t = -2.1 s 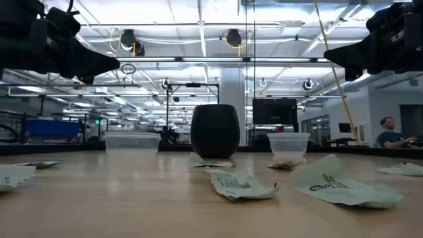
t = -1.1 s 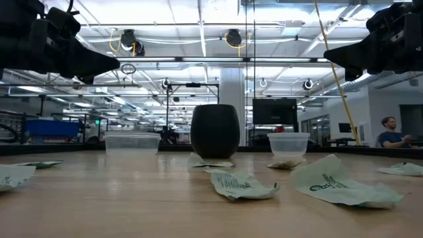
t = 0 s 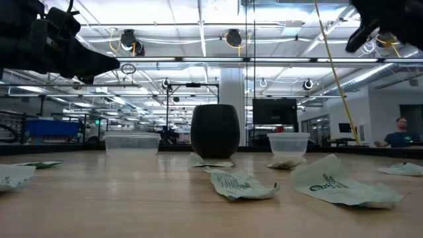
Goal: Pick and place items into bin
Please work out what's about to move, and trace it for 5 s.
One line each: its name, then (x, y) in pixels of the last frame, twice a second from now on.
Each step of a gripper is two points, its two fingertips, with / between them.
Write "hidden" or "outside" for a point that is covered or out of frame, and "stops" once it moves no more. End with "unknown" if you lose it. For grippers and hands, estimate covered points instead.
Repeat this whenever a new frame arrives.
pale green paper packet: (405, 170) (405, 170) (405, 170) (405, 170) (405, 170) (405, 170) (405, 170) (405, 171) (382, 151) (337, 121) (296, 102)
robot's right gripper: outside outside outside (374, 57)/(347, 60) outside/(395, 128) outside/(407, 154) outside/(408, 166) (407, 174)/(404, 173) (368, 148)/(368, 148) (304, 95)/(304, 95) (283, 94)/(283, 94)

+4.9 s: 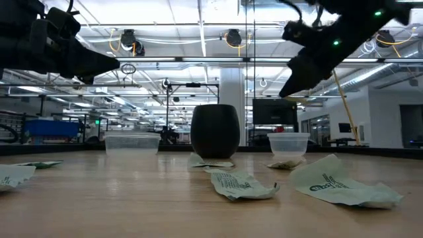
pale green paper packet: (297, 100) (289, 117) (288, 138) (289, 151) stops
robot's left gripper: (120, 64)/(118, 62) (120, 64)/(118, 62) (120, 64)/(118, 62) (120, 64)/(118, 62) (120, 64)/(118, 62) (120, 63)/(118, 61) (121, 52)/(120, 49) (100, 25)/(96, 19) (72, 28)/(66, 22) (26, 126)/(17, 125) (46, 149)/(27, 151)
robot's right gripper: (283, 93)/(283, 93) (281, 111)/(281, 111) (284, 125)/(284, 125) (272, 117)/(276, 118) (264, 69)/(264, 73) outside outside outside outside outside outside

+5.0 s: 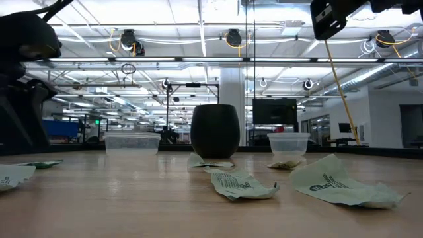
flat green paper packet: (38, 165) (44, 164) (61, 162) (89, 131) (119, 119) (128, 133) (131, 151) stops
crumpled printed paper packet: (286, 163) (286, 163) (286, 163) (286, 163) (286, 163) (286, 163) (286, 163) (286, 163) (286, 162) (279, 158) (272, 154)
robot's left gripper: (46, 149)/(27, 151) (50, 169)/(31, 176) (62, 169)/(59, 170) (97, 132)/(95, 133) (130, 94)/(131, 94) (138, 100)/(139, 100) (164, 43)/(162, 30) (156, 9)/outside (155, 11)/outside stops
robot's right gripper: outside outside outside outside outside outside (304, 7)/(291, 18) (310, 120)/(297, 117) (302, 159)/(290, 148) (304, 162)/(294, 151) (289, 157)/(287, 154)

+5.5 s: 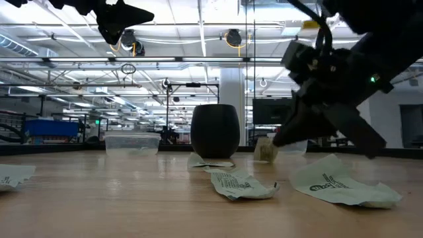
crumpled printed paper packet: (266, 150) (280, 102) (284, 108) (286, 132) (288, 143) stops
robot's left gripper: (154, 15)/outside (154, 16)/outside (153, 18)/outside (152, 24)/outside (153, 35)/(144, 10) (171, 105)/(173, 90) (187, 137)/(195, 120) (190, 160)/(203, 148) (195, 165)/(208, 153) (201, 162)/(204, 160) (206, 158)/(206, 158)
robot's right gripper: (279, 139)/(279, 139) (288, 86)/(288, 86) (286, 97)/(286, 97) (288, 108)/(288, 108) (280, 119)/(284, 117) (257, 77)/(258, 78) (266, 41)/(266, 43) (279, 29)/(278, 31) (280, 29)/(279, 31) (281, 30)/(280, 32) (282, 33)/(281, 35)

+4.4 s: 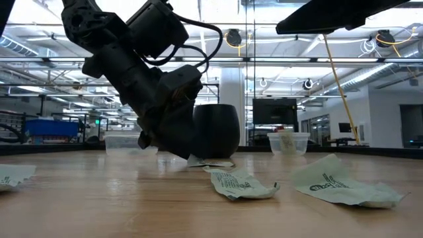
folded pale green paper packet: (210, 162) (209, 157) (203, 134) (171, 126) (139, 117) (134, 132) (133, 146) stops
robot's left gripper: (200, 163)/(205, 159) (203, 161)/(203, 160) (198, 119)/(199, 119) (160, 90)/(160, 89) (133, 107)/(133, 107) (128, 122)/(130, 122) (170, 98)/(173, 95) (199, 19)/(199, 11) (199, 24)/(200, 16) (198, 25)/(199, 17) (197, 29)/(199, 21)
robot's right gripper: (280, 29)/(279, 31) (282, 33)/(281, 35) (283, 37)/(282, 39) (285, 37)/(283, 39) (285, 37)/(283, 39) (291, 33)/(287, 37) (312, 17)/(304, 25) outside/(413, 75) outside outside outside

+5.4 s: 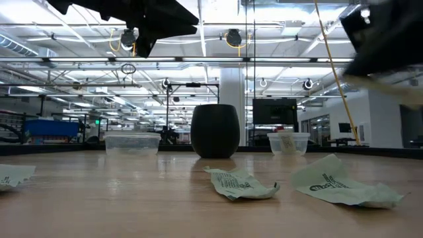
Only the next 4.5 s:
pale green paper packet: (387, 90) (353, 102) (319, 113) (286, 125) (287, 131) (289, 138) stops
pale green printed paper packet: (11, 177) (11, 177) (11, 177) (11, 177) (11, 177) (11, 177) (9, 171) (8, 166) (10, 170) (13, 173)
robot's left gripper: (197, 29)/(198, 22) (193, 42)/(194, 35) (190, 46)/(192, 40) (190, 46)/(191, 40) (190, 44)/(191, 37) (129, 75)/(124, 66) (19, 144)/outside outside outside (40, 133)/(26, 107)
robot's right gripper: (348, 76)/(348, 76) (287, 64)/(287, 64) (280, 97)/(280, 97) (280, 114)/(281, 113) (275, 114)/(282, 113) (261, 70)/(262, 75) (290, 33)/(286, 42) (298, 26)/(292, 36) stops

